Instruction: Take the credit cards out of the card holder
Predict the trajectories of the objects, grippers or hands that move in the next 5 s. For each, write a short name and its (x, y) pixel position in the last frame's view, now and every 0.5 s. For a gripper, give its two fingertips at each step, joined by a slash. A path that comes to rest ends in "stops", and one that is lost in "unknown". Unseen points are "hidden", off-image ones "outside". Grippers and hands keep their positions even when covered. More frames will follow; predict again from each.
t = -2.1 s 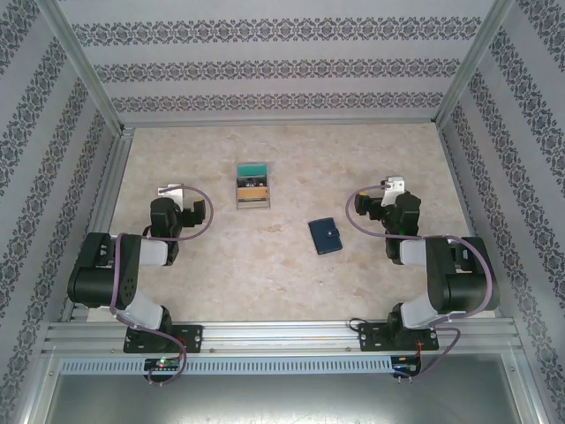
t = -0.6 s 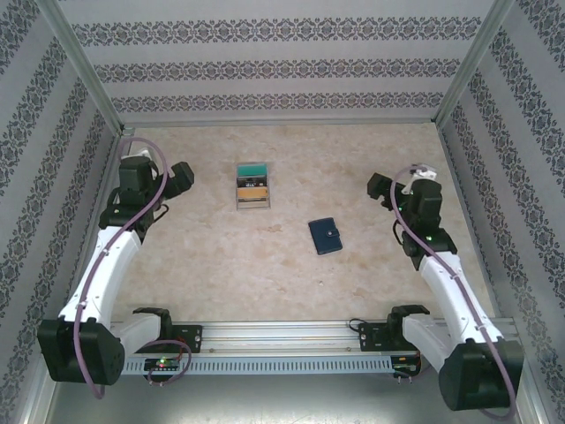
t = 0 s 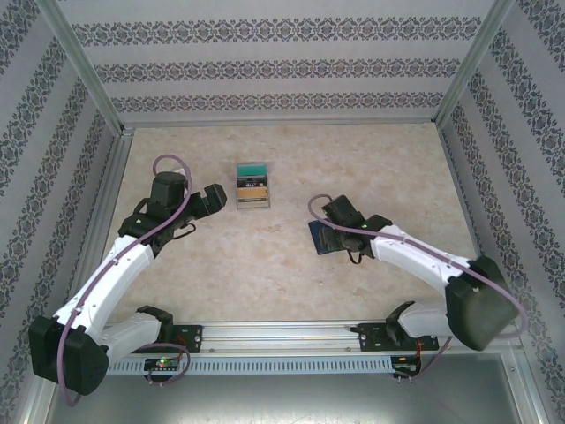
dark blue card holder: (325, 236) (325, 236) (326, 234) (326, 231) (327, 231) (315, 234) (286, 243) (275, 244) (275, 241) (279, 240) (285, 240)
robot's left gripper: (195, 205)/(223, 195) (197, 208)/(225, 198) (196, 209)/(224, 199) (196, 209)/(224, 199) (195, 210)/(224, 200) (197, 211)/(225, 201) (247, 221)/(248, 221) (251, 224)/(257, 221) (250, 224)/(259, 220) (261, 235)/(271, 230) (268, 244)/(281, 238)
robot's right gripper: (327, 229)/(343, 227) (320, 228)/(334, 226) (324, 226)/(334, 224) (323, 221)/(337, 218) (325, 222)/(337, 220) (327, 220)/(327, 220) (293, 230)/(294, 230) (279, 221)/(280, 221) (287, 220)/(287, 220) (316, 221)/(317, 221) (321, 227)/(322, 227)

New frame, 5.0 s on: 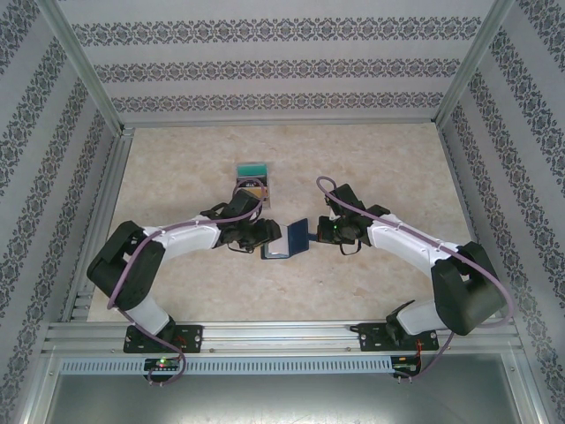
robot's left gripper: (268, 244)/(281, 238) (285, 239)/(297, 234) (293, 238)/(306, 233) (287, 234)/(300, 229) (270, 239)/(284, 234) (273, 244)/(287, 239) (280, 242)/(297, 235) (289, 238)/(305, 232) (302, 238)/(317, 232) (308, 240)/(323, 234) (308, 235)/(324, 229)
robot's right gripper: (321, 227)/(322, 227) (322, 230)/(322, 230) (311, 227)/(322, 230) (312, 233)/(315, 234) (315, 238)/(318, 238) (315, 238)/(318, 238) (315, 238)/(318, 239) (316, 237)/(320, 238) (323, 227)/(332, 230) (327, 237)/(333, 239) (306, 242)/(306, 242)

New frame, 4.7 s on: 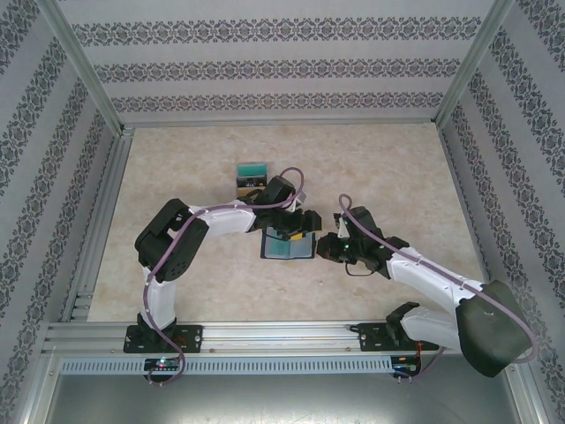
robot's left gripper: (308, 238)/(324, 232) (305, 234)/(321, 228) (278, 222)/(295, 214) (274, 241)/(290, 233) (275, 242)/(291, 234) (275, 243)/(292, 236) (273, 244)/(290, 237) (274, 246)/(292, 240) stops
robot's right gripper: (317, 240)/(319, 241) (300, 241)/(301, 241) (306, 240)/(306, 240) (306, 241)/(307, 241) (306, 241)/(307, 241) (306, 241)/(306, 241) (305, 241)/(306, 241) (305, 241)/(306, 241) (305, 241)/(306, 241) (305, 241)/(306, 241) (307, 237)/(312, 239)

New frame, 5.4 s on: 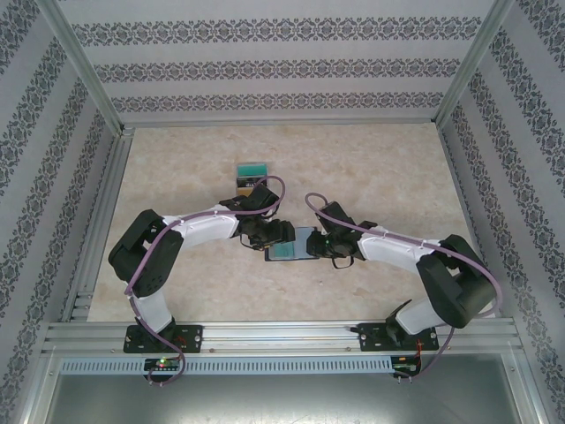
teal credit card: (282, 243) (283, 243) (284, 242) (285, 241) hidden (303, 243) (303, 243) (303, 243) (302, 243) (297, 242) (293, 242)
robot's left gripper: (275, 246)/(294, 242) (275, 247)/(294, 242) (277, 247)/(296, 242) (288, 243)/(306, 238) (297, 240)/(314, 235) (297, 238)/(313, 234) (289, 241)/(296, 239) (289, 243)/(295, 241) (288, 246)/(295, 244) stops
robot's right gripper: (309, 239)/(317, 241) (311, 241)/(317, 242) (311, 241)/(317, 242) (309, 241)/(314, 242) (312, 242)/(318, 243) (320, 234)/(324, 235) (309, 236)/(311, 236) (311, 239)/(313, 240) (311, 242)/(312, 242) (306, 241)/(307, 241) (305, 241)/(306, 241)

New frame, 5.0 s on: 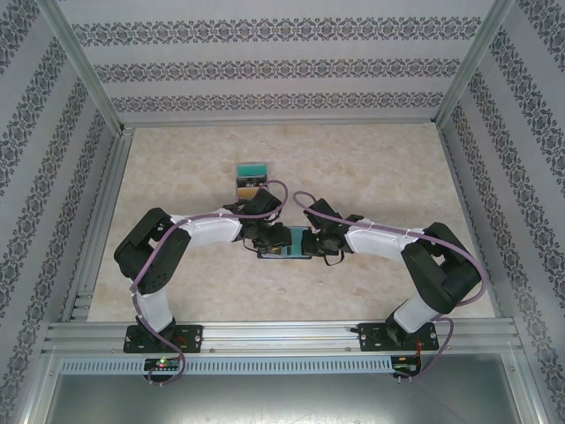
robot's left gripper: (284, 248)/(291, 246) (289, 248)/(290, 248) (287, 244)/(287, 244) (276, 240)/(277, 239) (261, 223)/(261, 223) (252, 198)/(252, 198) (250, 180)/(250, 180) (251, 177)/(251, 177) (250, 175)/(250, 175) (250, 175)/(250, 176) (248, 164)/(249, 169)
robot's right gripper: (305, 241)/(306, 241) (305, 241)/(306, 241) (305, 240)/(305, 241) (305, 240)/(306, 240) (302, 212)/(319, 214) (313, 197)/(340, 201) (319, 195)/(348, 197) (318, 196)/(347, 198) stops

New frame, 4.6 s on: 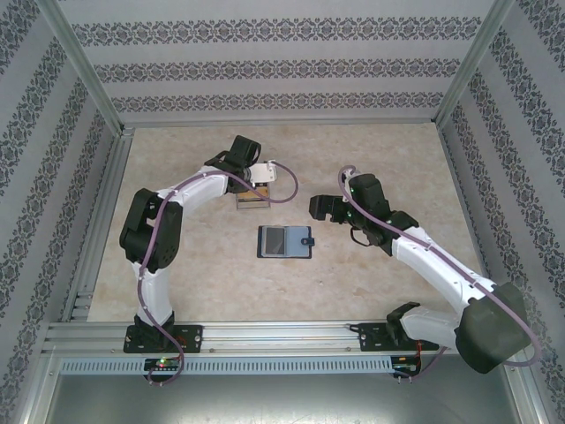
robot's left gripper: (250, 174)/(250, 176) (248, 164)/(249, 168) (243, 147)/(254, 165) (222, 168)/(252, 175) (232, 227)/(251, 220) (262, 246)/(273, 242) (268, 243)/(279, 239) (273, 243)/(286, 239) (289, 241)/(302, 237) (294, 240)/(305, 237) (282, 241)/(290, 239)
robot's right gripper: (316, 194)/(345, 197) (315, 193)/(343, 196) (313, 196)/(341, 199) (301, 219)/(316, 219) (303, 239)/(314, 239) (304, 242)/(312, 242) (304, 242)/(312, 242) (304, 242)/(312, 242) (304, 241)/(313, 241) (313, 234)/(320, 235) (303, 233)/(305, 233)

